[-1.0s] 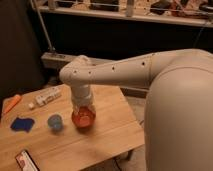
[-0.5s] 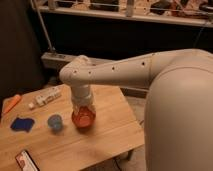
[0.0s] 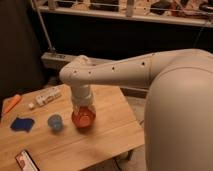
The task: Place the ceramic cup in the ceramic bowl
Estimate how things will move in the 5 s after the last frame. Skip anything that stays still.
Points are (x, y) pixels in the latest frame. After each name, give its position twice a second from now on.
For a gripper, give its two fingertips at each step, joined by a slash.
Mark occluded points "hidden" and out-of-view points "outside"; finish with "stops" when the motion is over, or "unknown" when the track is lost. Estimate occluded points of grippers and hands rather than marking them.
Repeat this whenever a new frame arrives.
robot's right gripper: (74, 112)/(95, 110) (74, 112)/(95, 110) (74, 112)/(95, 110) (74, 112)/(95, 110) (74, 112)/(95, 110) (68, 111)/(89, 109) (53, 111)/(74, 106) (36, 121)/(57, 111) (29, 127)/(50, 115) (34, 130)/(52, 118) (41, 132)/(57, 123)

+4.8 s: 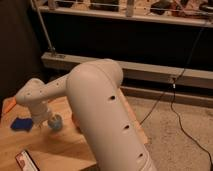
blue ceramic cup: (55, 123) (57, 123) (57, 120) (67, 114) (77, 107) (83, 110) (84, 113) (83, 114) (81, 115) (80, 117) (79, 117)
red ceramic bowl: (84, 117) (84, 117) (84, 117) (84, 117) (84, 117) (84, 117) (84, 117) (84, 117) (82, 117) (79, 118) (79, 118)
robot's right gripper: (38, 132)/(55, 120) (47, 131)/(55, 126) (50, 124)/(51, 124) (57, 106)/(58, 106) (69, 108)/(70, 108) (77, 112)/(78, 111) (76, 116)/(82, 114) (67, 119)/(85, 111) (68, 120)/(86, 112) (65, 116)/(83, 108) (68, 102)/(88, 97)

